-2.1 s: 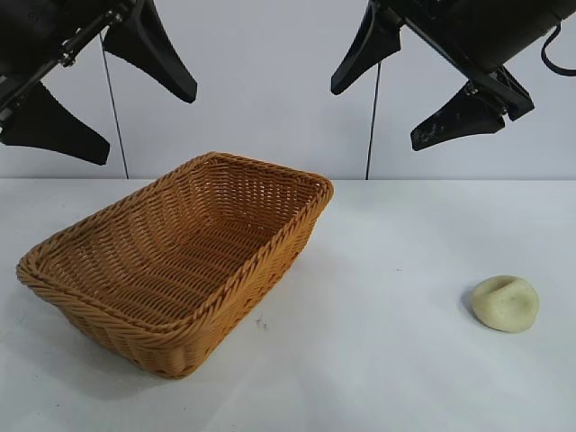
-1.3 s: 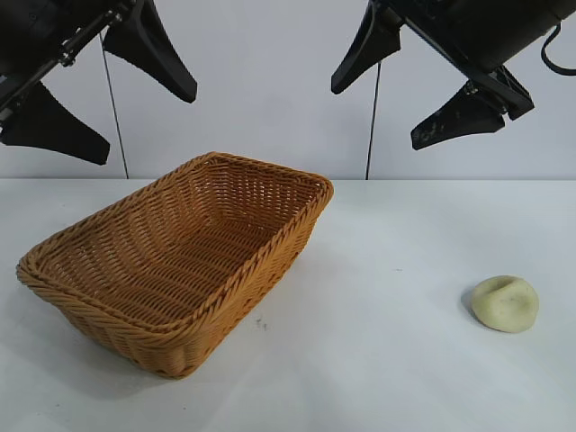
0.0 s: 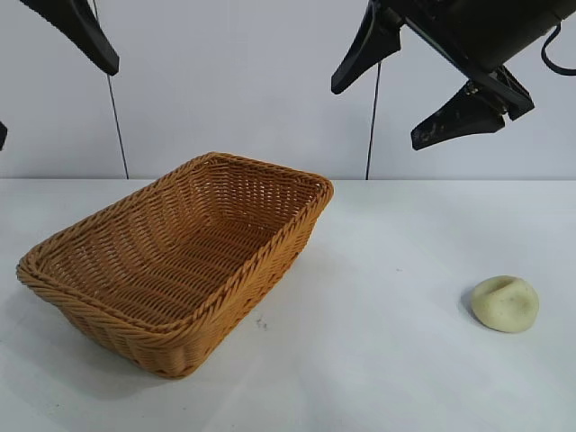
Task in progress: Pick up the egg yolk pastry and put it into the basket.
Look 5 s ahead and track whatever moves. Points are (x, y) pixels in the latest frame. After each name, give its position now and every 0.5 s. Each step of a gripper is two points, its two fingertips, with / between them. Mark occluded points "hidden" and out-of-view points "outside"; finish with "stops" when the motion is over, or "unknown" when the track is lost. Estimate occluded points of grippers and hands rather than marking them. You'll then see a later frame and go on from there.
brown wicker basket: (177, 261) (177, 261) (177, 261) (178, 261) (191, 255) (204, 251) (224, 260) (243, 270) (253, 276) stops
left gripper: (115, 73)/(1, 148) (86, 176)/(1, 217) (108, 225)/(24, 292) (130, 273)/(47, 363) (114, 279)/(67, 336) (100, 284)/(88, 309) (115, 280)/(95, 293) (131, 276)/(102, 277) (146, 275)/(105, 272) (169, 240)/(75, 250) (143, 146)/(50, 161)

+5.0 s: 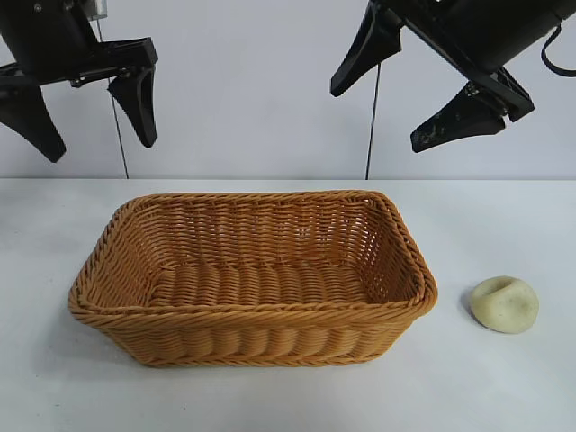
pale yellow egg yolk pastry: (504, 304) (504, 304) (504, 304) (504, 304) (504, 304) (504, 304) (504, 304) (504, 304) (504, 304) (504, 304) (511, 280)
left gripper: (149, 146)/(56, 161) (71, 149)/(0, 162) (18, 160)/(0, 171) outside outside outside outside outside outside outside outside
right gripper: (334, 95)/(415, 149) (334, 95)/(415, 149) (334, 95)/(415, 149) (334, 95)/(415, 149) (334, 95)/(415, 149) (335, 96)/(416, 150) (401, 144)/(494, 174) (464, 180)/(562, 196) (473, 235)/(566, 249) (469, 299)/(552, 311) (501, 281)/(534, 273)

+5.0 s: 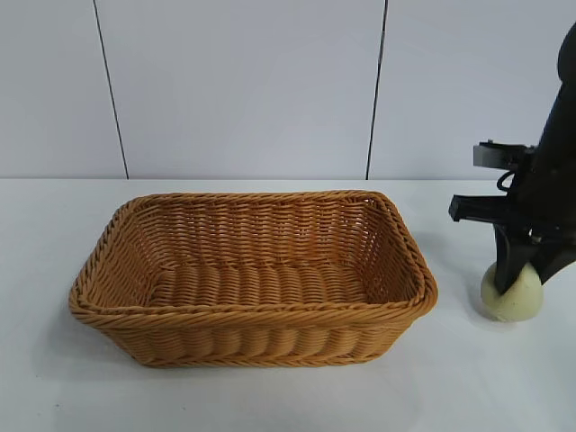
pale yellow egg yolk pastry: (511, 292) (507, 151) (410, 154) (264, 166) (253, 236) (247, 274) (247, 280) stops
right gripper: (501, 293)/(535, 284) (495, 152)/(529, 144) (396, 158)/(432, 146) (252, 168)/(283, 158) (241, 240)/(269, 229) (210, 237)/(277, 228) (250, 180)/(340, 174) (339, 120)/(424, 117) (432, 106)/(517, 110) (493, 122)/(568, 129) outside

